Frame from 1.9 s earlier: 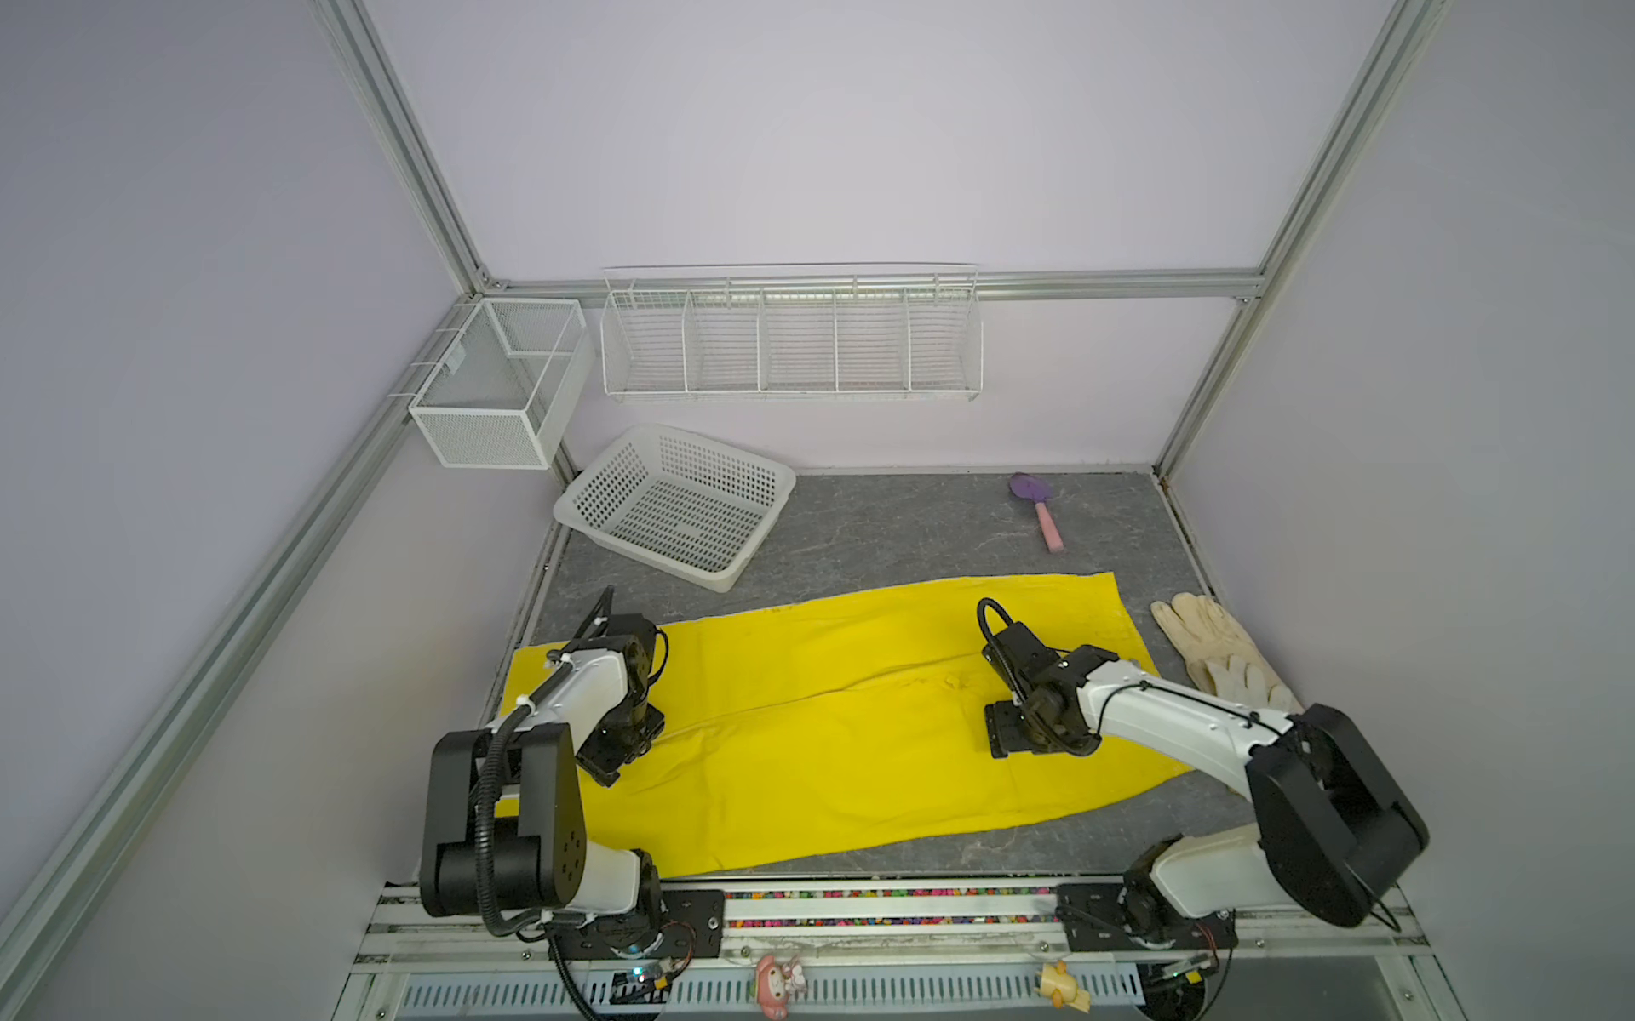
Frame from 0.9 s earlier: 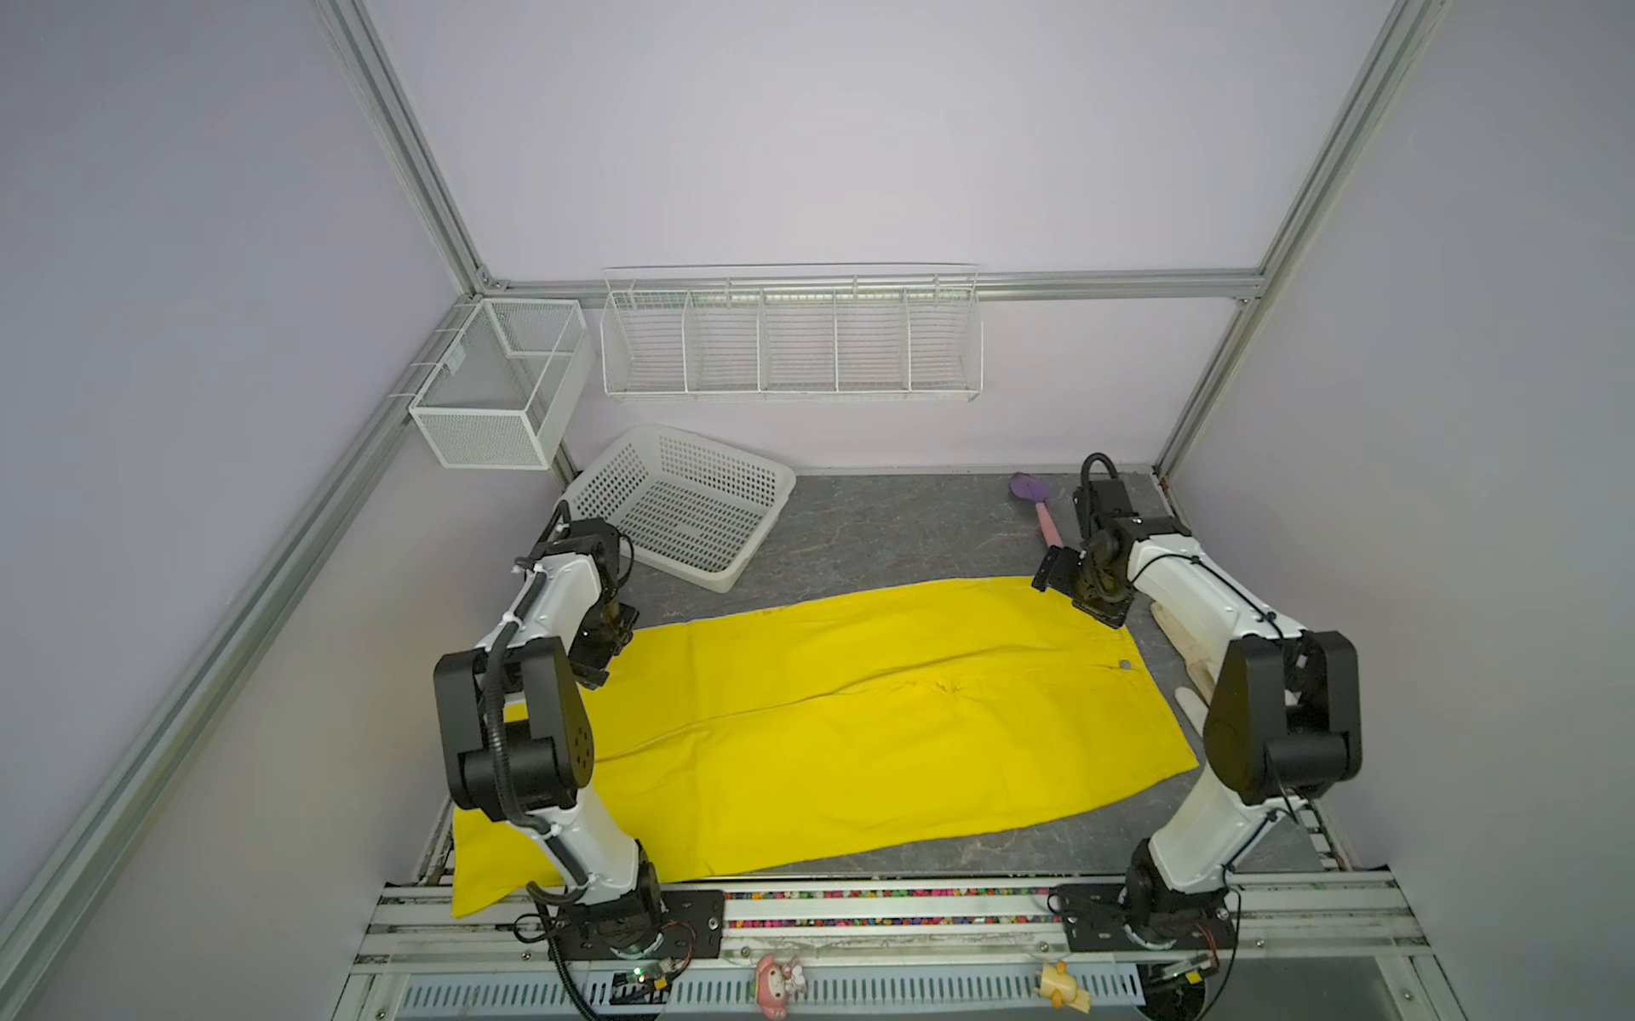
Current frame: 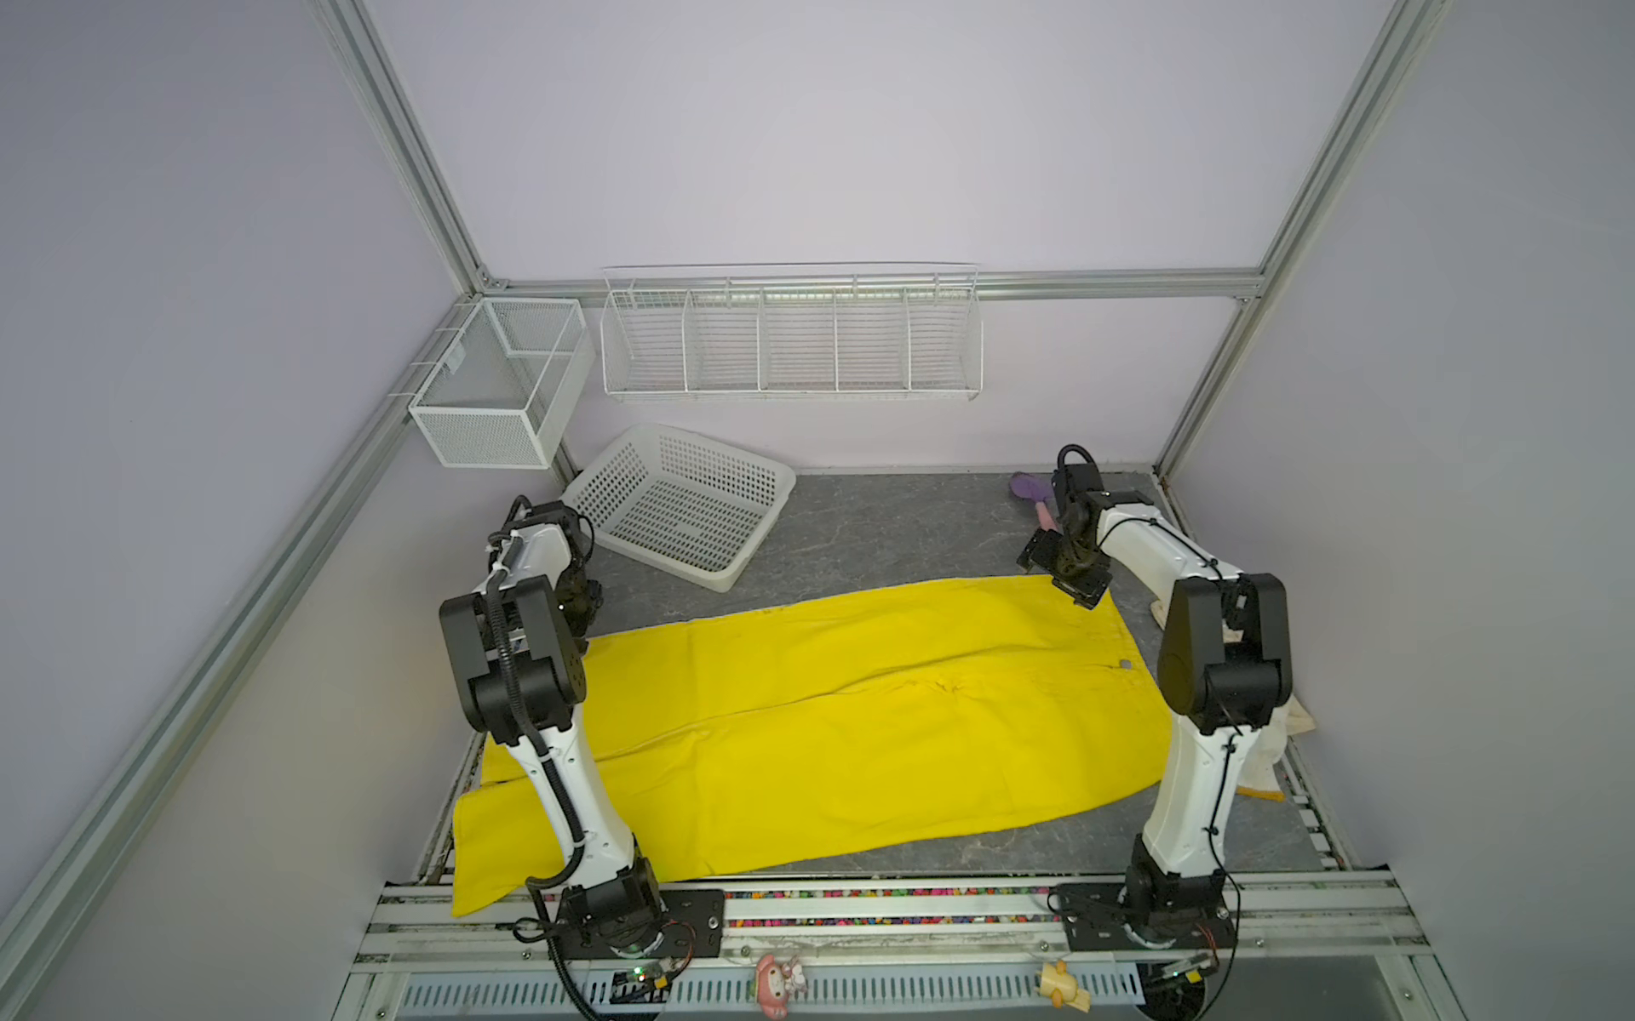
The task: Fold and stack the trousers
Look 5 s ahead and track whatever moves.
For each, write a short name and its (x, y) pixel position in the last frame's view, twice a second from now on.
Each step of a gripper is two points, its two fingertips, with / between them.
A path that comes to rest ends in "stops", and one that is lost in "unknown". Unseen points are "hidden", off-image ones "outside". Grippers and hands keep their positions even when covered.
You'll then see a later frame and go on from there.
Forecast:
yellow trousers: (823, 730) (823, 730) (823, 730) (823, 727) (822, 725) (820, 722) (820, 695) (825, 694) (818, 730) stops
left gripper: (572, 653)/(598, 600) (559, 648)/(580, 602) (568, 643)/(587, 604) (579, 633)/(595, 612) (584, 641)/(602, 621) (568, 646)/(584, 628) (541, 618)/(554, 603) (537, 627)/(550, 612) (553, 702)/(566, 687) (578, 773)/(593, 753) (589, 800)/(605, 780)
right gripper: (1063, 590)/(1022, 559) (1063, 585)/(1022, 554) (1065, 585)/(1024, 557) (1065, 587)/(1032, 565) (1067, 582)/(1045, 565) (1075, 570)/(1057, 555) (1105, 541)/(1090, 528) (1120, 551)/(1105, 538) (1145, 611)/(1132, 596) (1134, 668)/(1121, 653) (1125, 692)/(1113, 675)

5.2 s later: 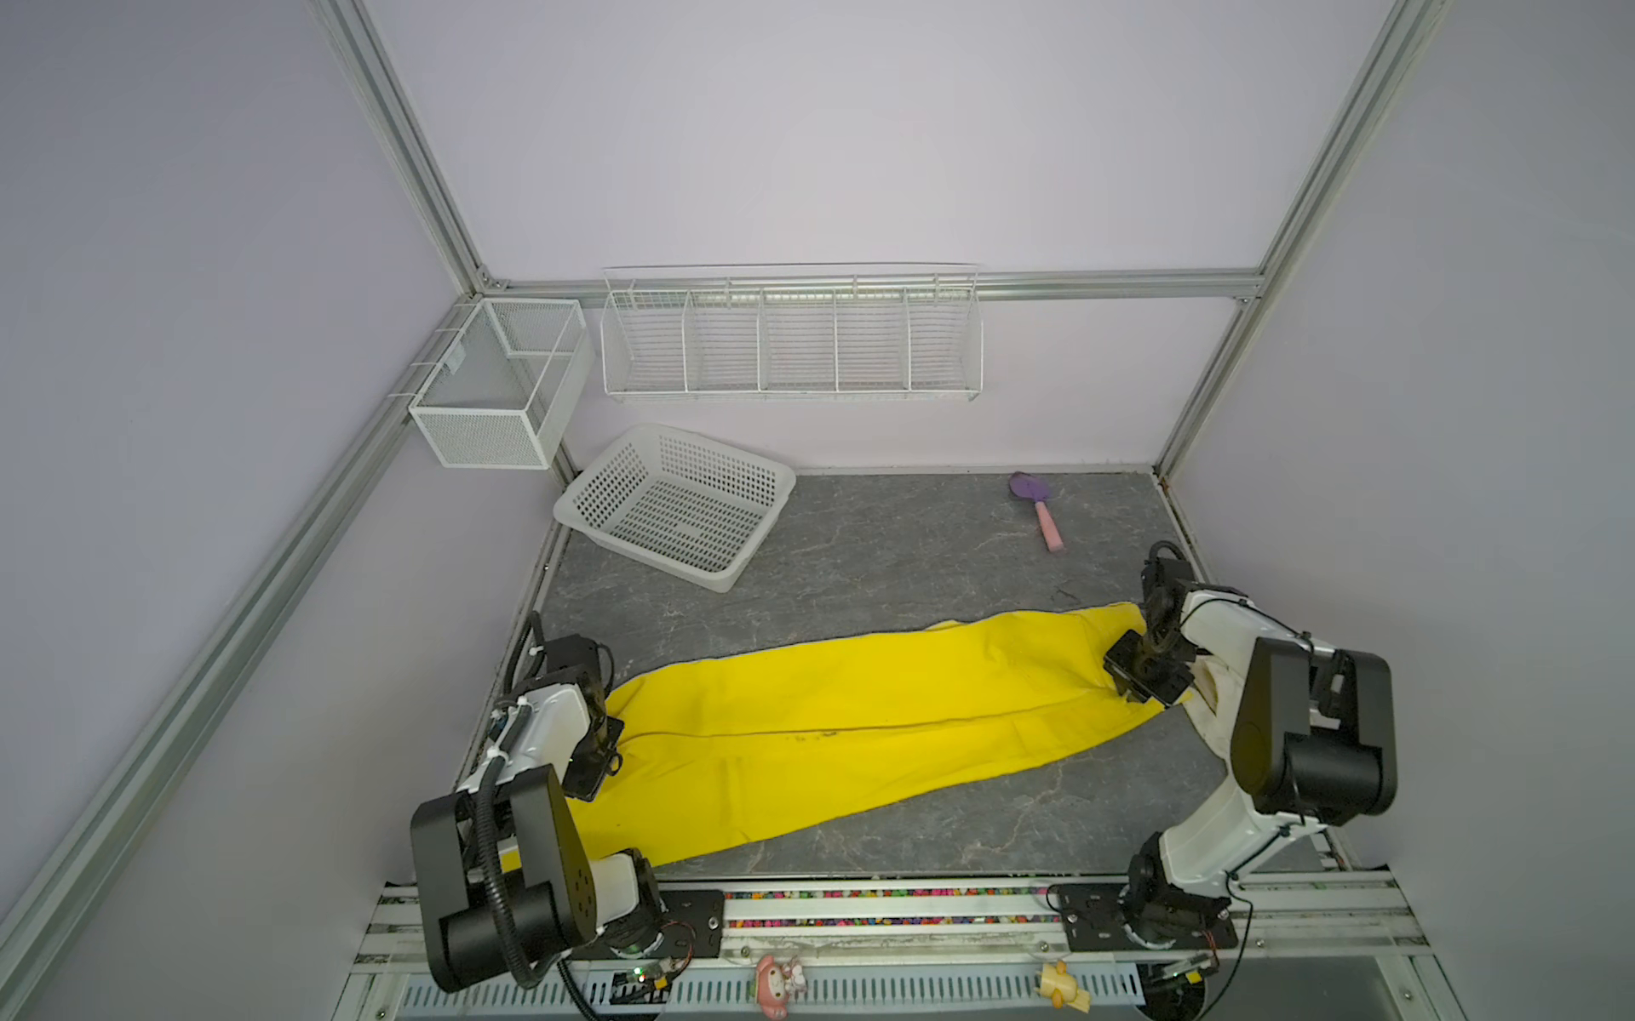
yellow trousers: (817, 733) (819, 716) (820, 699) (828, 699) stops
left gripper: (588, 794)/(605, 776) (568, 739)/(584, 722) (549, 684)/(562, 669) (559, 728)/(573, 711) (568, 771)/(583, 754) (568, 787)/(595, 745) (578, 793)/(615, 735) (575, 763)/(614, 708) (559, 705)/(597, 660) (557, 690)/(590, 655) (540, 676)/(570, 645)
right gripper: (1124, 689)/(1111, 671) (1132, 648)/(1119, 632) (1139, 607)/(1127, 592) (1145, 639)/(1131, 623) (1150, 671)/(1135, 654) (1166, 676)/(1130, 642) (1148, 683)/(1101, 646) (1143, 705)/(1090, 669) (1152, 712)/(1096, 677) stops

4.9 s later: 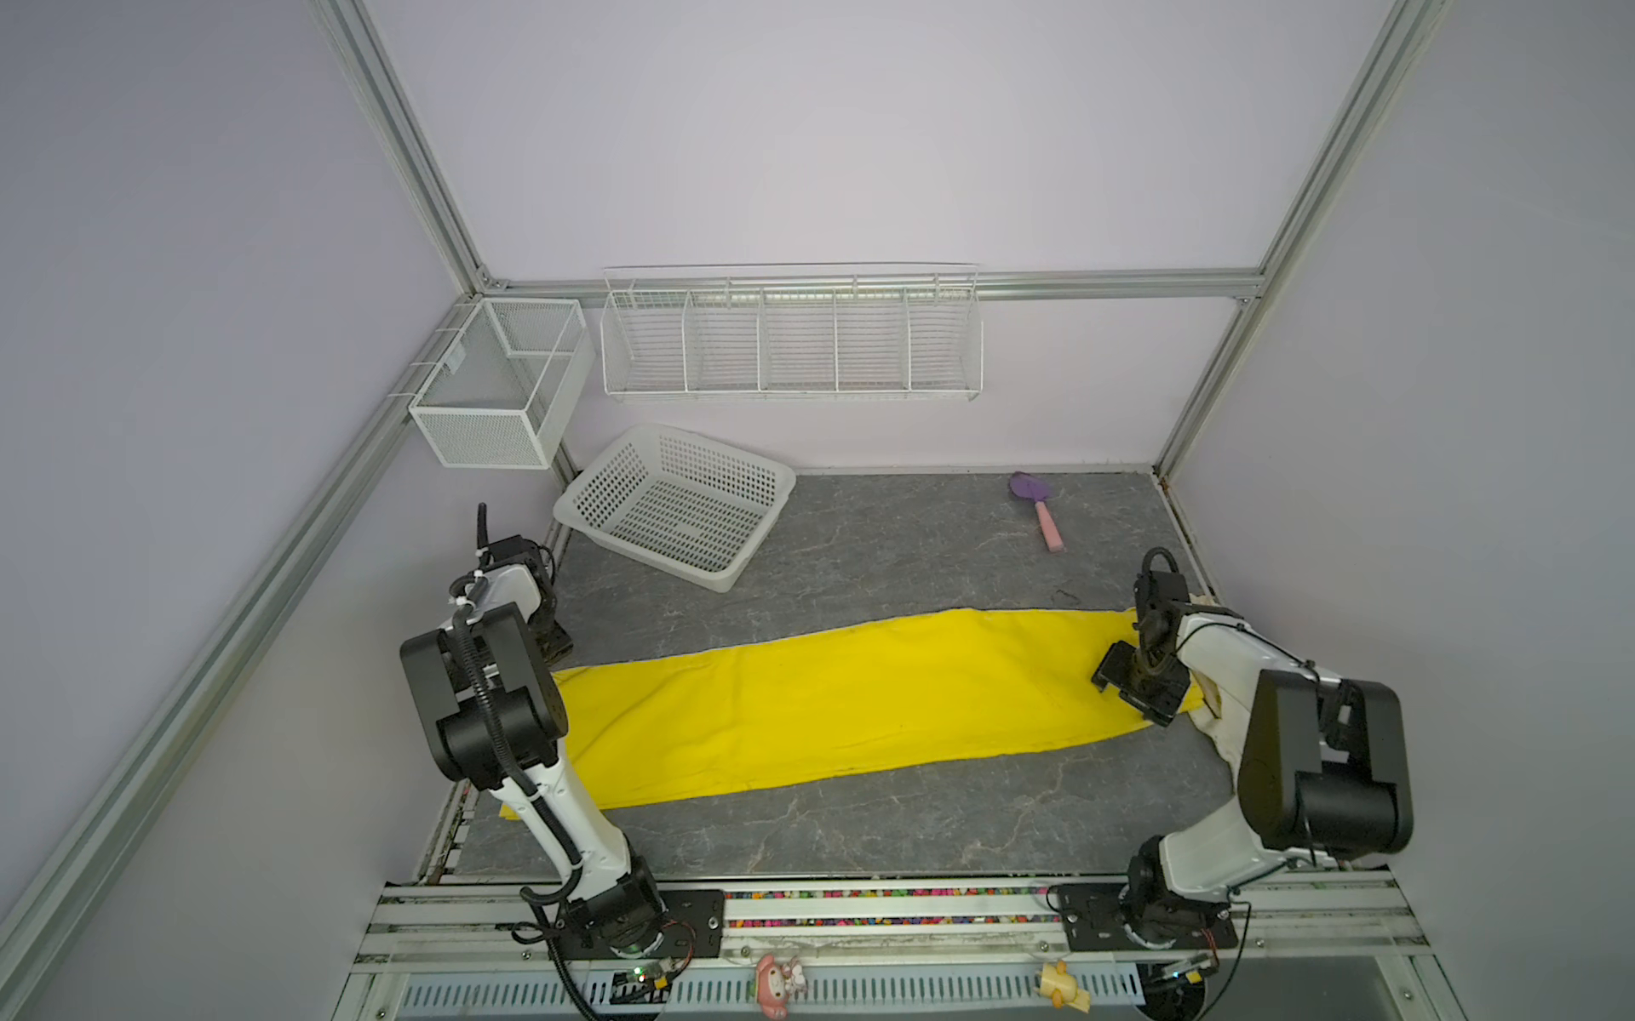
yellow trousers: (838, 704) (838, 704) (838, 704) (838, 704) (838, 704) (838, 698) (873, 691) (915, 687) (931, 687) stops
left gripper: (542, 676)/(570, 646) (539, 683)/(572, 659) (539, 697)/(569, 683) (536, 699)/(558, 685) (535, 697)/(550, 679) (547, 663)/(560, 645) (665, 629)/(677, 615) (788, 605)/(798, 594) (868, 598)/(878, 587) (907, 615)/(918, 603) (917, 622)/(935, 603)
right gripper: (1155, 720)/(1096, 682) (1152, 719)/(1091, 680) (1148, 714)/(1087, 675) (1144, 699)/(1081, 659) (1134, 679)/(1068, 633) (1094, 673)/(1027, 635) stops

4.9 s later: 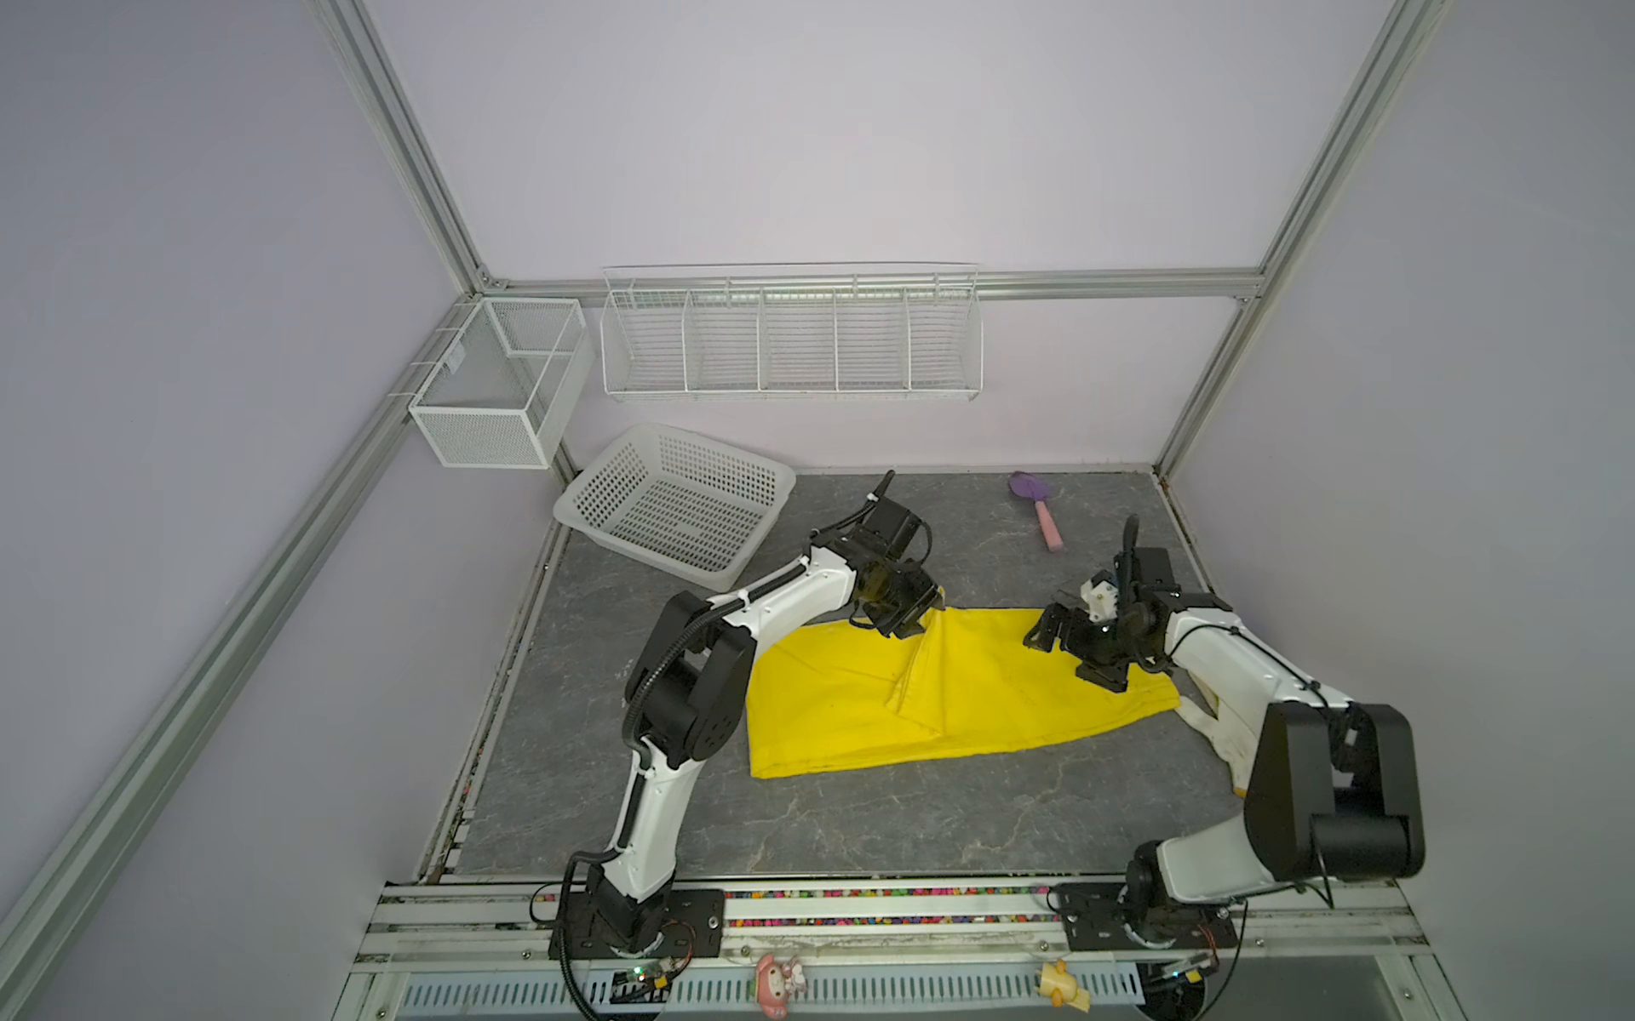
yellow trousers: (935, 687) (935, 687) (937, 687) (938, 687) (938, 687) (938, 686) (938, 685) (935, 684) (909, 689) (869, 696) (844, 703)
left gripper: (922, 620)/(935, 605) (901, 627)/(935, 598) (778, 709)/(830, 674) (754, 735)/(810, 704) (754, 735)/(810, 704) (748, 735)/(806, 707) (732, 735)/(787, 720) (733, 727)/(766, 719) (733, 699)/(754, 691) (737, 665)/(754, 656) (769, 640)/(782, 630)
right gripper: (1088, 679)/(1027, 641) (1067, 650)/(1010, 624) (920, 667)/(907, 642) (902, 691)/(885, 665) (954, 713)/(930, 685) (989, 728)/(968, 694) (980, 706)/(968, 667) (982, 687)/(975, 648) (985, 685)/(980, 652) (983, 694)/(978, 671) (981, 702)/(976, 687)

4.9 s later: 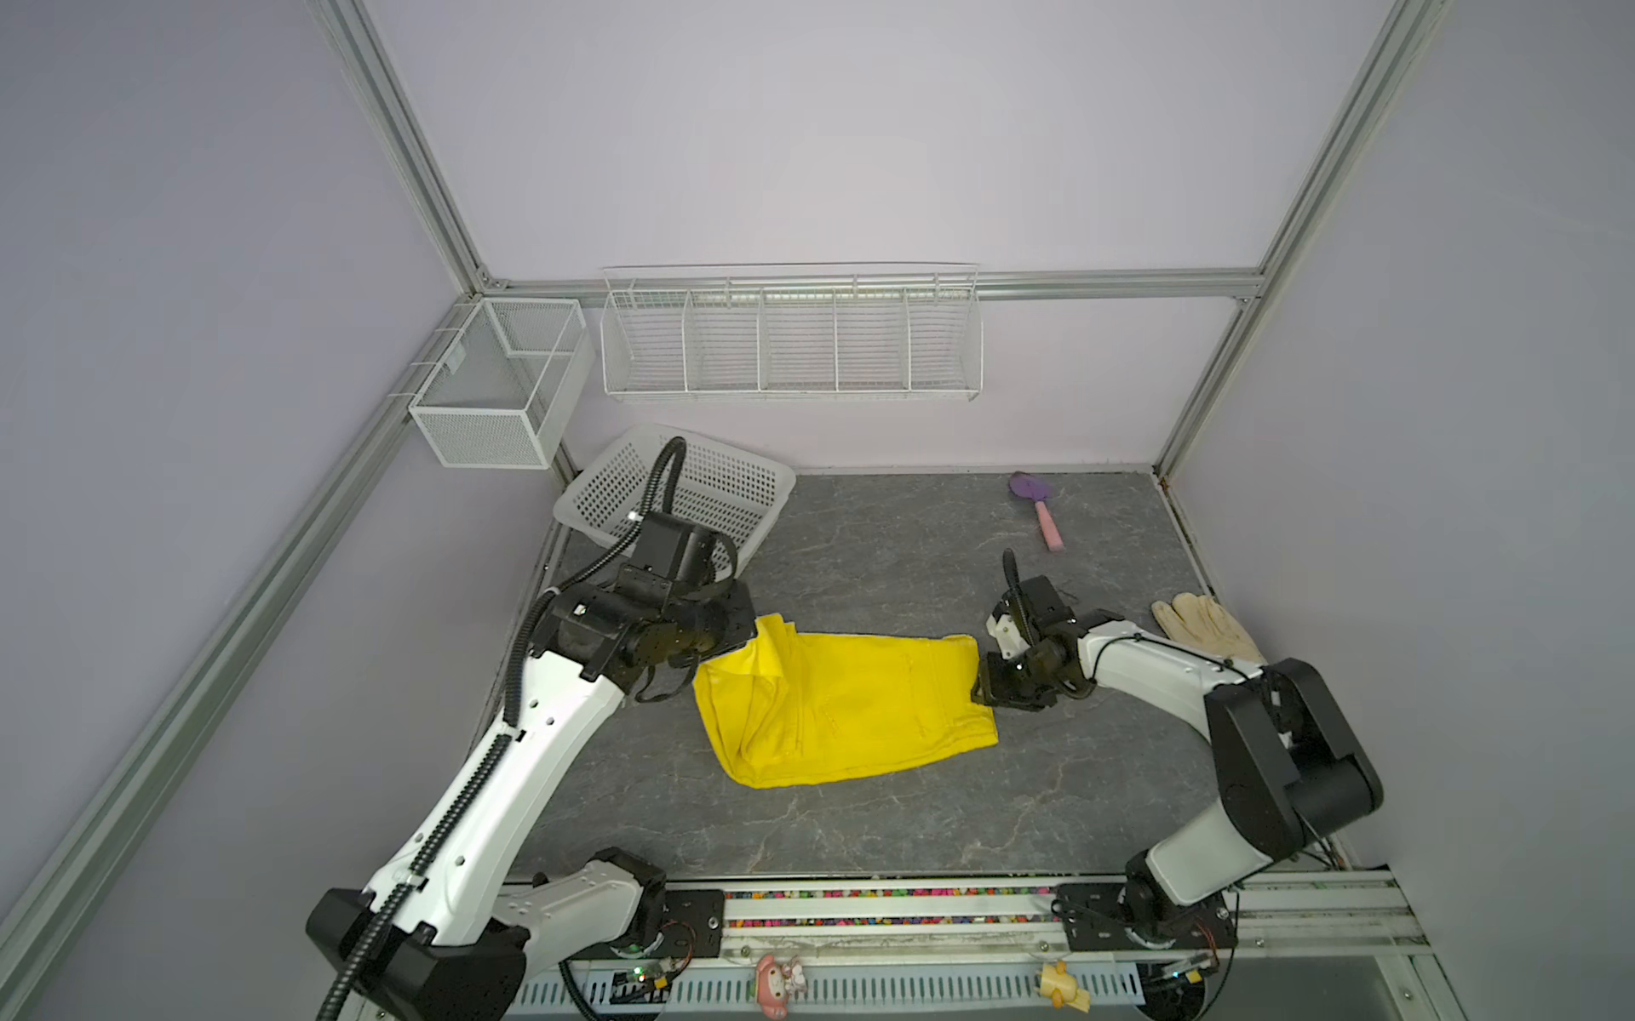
yellow trousers: (838, 702) (869, 707) (881, 701) (886, 695) stops
left gripper: (741, 638)/(754, 628) (884, 648)/(897, 641) (948, 674)/(963, 668) (952, 679)/(992, 676) (875, 667)/(923, 664) (799, 633)/(855, 630) (795, 632)/(847, 630) (791, 630)/(840, 630) (787, 622)/(837, 624) (789, 607)/(853, 605) (834, 684)/(911, 667)
right gripper: (981, 702)/(976, 687) (981, 702)/(976, 687) (985, 702)/(980, 687) (1009, 692)/(1006, 672) (984, 689)/(975, 671) (984, 732)/(975, 717) (973, 693)/(964, 673) (962, 660)/(954, 637) (963, 657)/(953, 630) (968, 653)/(950, 620) (1013, 660)/(993, 627)

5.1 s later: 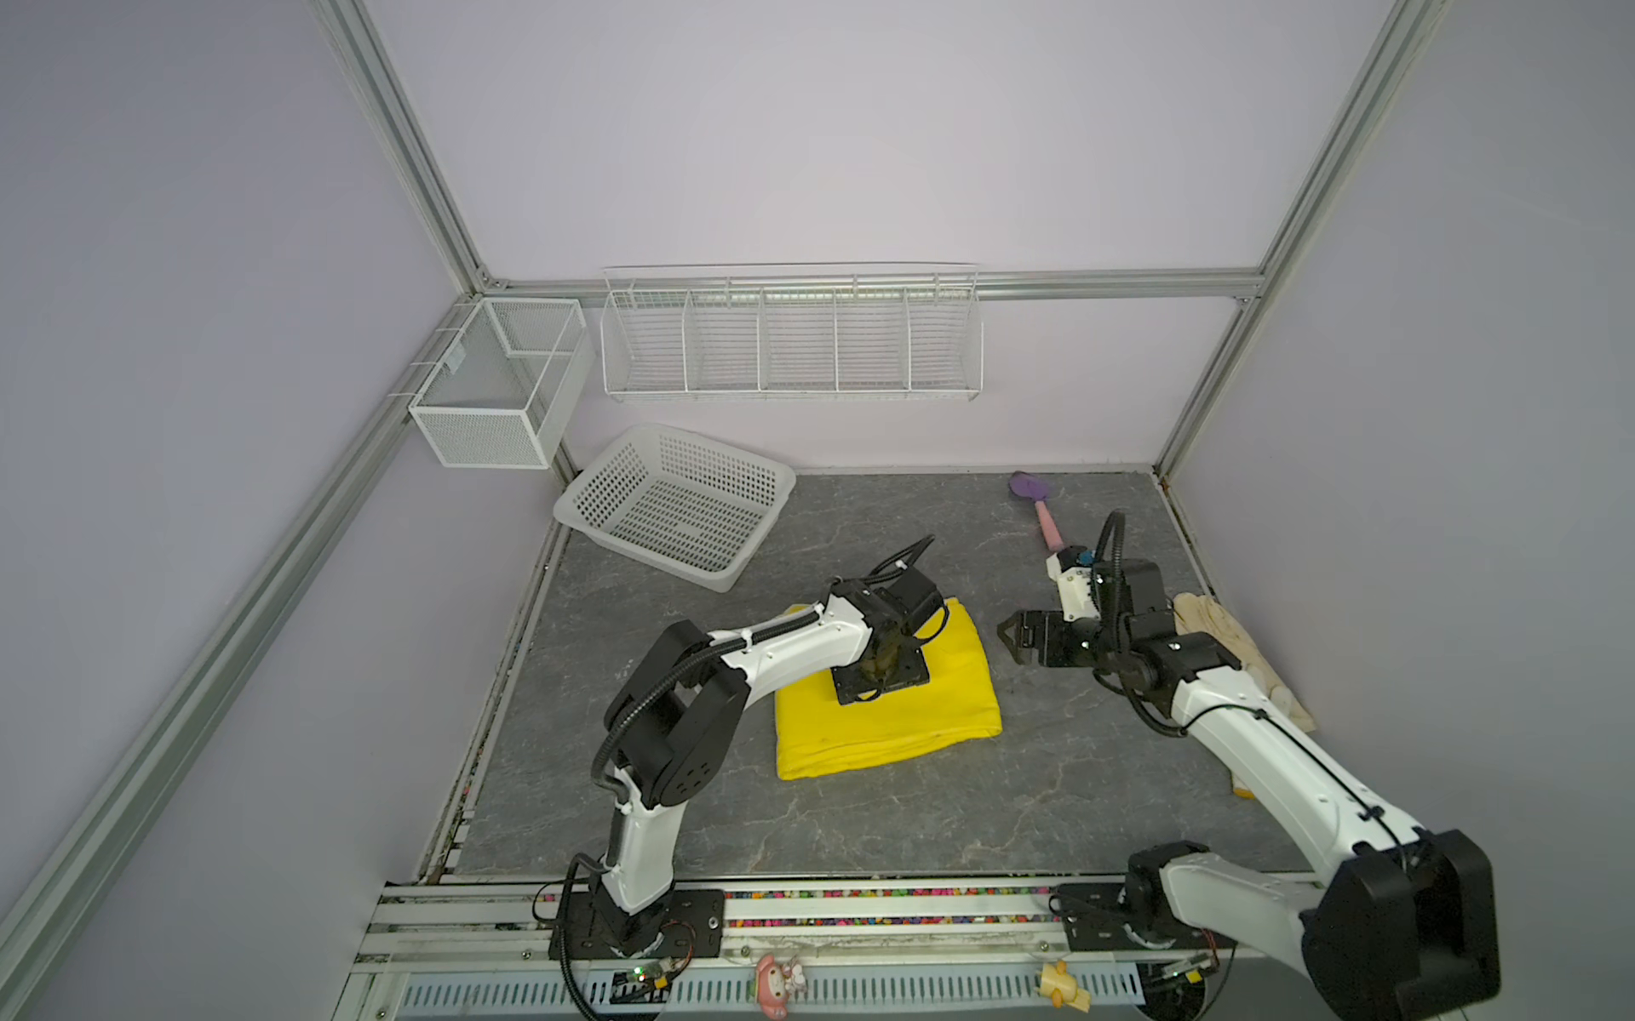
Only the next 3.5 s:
yellow trousers: (884, 687) (878, 652) (868, 587) (858, 548) stops
left gripper: (843, 699)/(922, 679) (843, 665)/(918, 651) (841, 602)/(902, 592) (838, 562)/(892, 554) (831, 568)/(876, 554) (811, 612)/(827, 577) (731, 642)/(734, 604) (702, 639)/(706, 601)
right gripper: (1022, 661)/(1001, 628) (1027, 663)/(1010, 628) (1031, 660)/(1015, 628) (1031, 657)/(1016, 627) (1032, 645)/(1018, 616) (1041, 629)/(1028, 596) (1052, 635)/(1047, 602) (1058, 650)/(1053, 615)

